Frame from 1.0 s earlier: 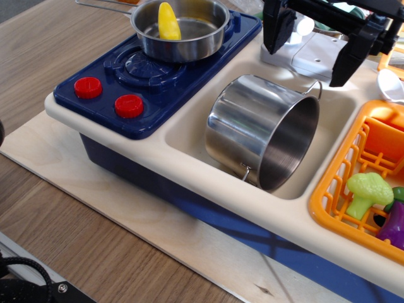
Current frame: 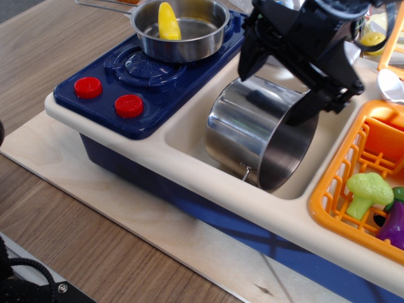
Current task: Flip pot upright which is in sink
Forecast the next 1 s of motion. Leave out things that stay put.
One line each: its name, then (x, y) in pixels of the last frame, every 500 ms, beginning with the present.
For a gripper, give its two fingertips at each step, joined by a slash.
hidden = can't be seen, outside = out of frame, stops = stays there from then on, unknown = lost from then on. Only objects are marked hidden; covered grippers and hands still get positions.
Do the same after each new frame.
stainless steel pot: (262, 132) (266, 131) (274, 129)
black robot gripper: (242, 80)/(288, 125) (235, 90)/(265, 125) (218, 104)/(230, 112)

